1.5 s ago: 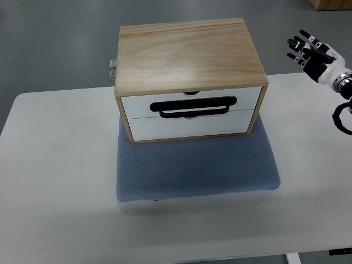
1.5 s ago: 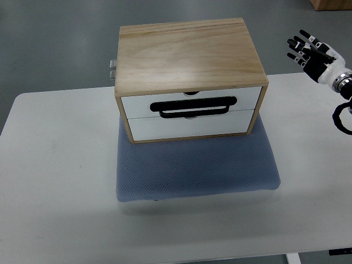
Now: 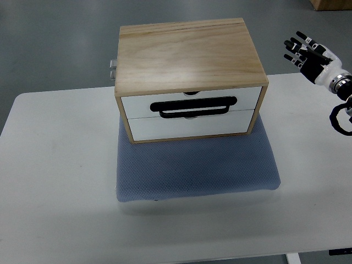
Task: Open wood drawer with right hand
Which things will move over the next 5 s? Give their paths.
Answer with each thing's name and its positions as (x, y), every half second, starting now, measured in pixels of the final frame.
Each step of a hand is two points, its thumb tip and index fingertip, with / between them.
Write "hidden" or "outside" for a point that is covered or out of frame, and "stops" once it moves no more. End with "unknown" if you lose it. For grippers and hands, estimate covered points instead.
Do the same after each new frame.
black and white robot hand: (300, 52)/(298, 33) (303, 51)/(301, 32) (307, 38)/(304, 16) (314, 11)/(308, 0) (277, 14)/(267, 2) (240, 33)/(225, 17) (223, 77)/(209, 56) (206, 122)/(194, 95) (200, 132)/(189, 104) (201, 136)/(189, 108) (203, 140)/(191, 113)

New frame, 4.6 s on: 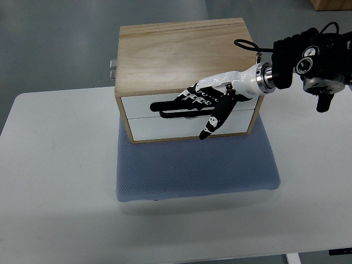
white-front wooden drawer with black handle: (191, 102) (191, 102) (192, 106) (192, 111) (193, 116) (195, 120) stops
black and white robot hand: (201, 137)/(189, 109) (204, 140)/(191, 113) (208, 145)/(195, 117) (213, 154)/(199, 125) (217, 168)/(202, 140) (223, 175)/(204, 148) (223, 173)/(208, 146) (219, 151)/(204, 123) (227, 88)/(217, 68) (244, 8)/(242, 0) outside

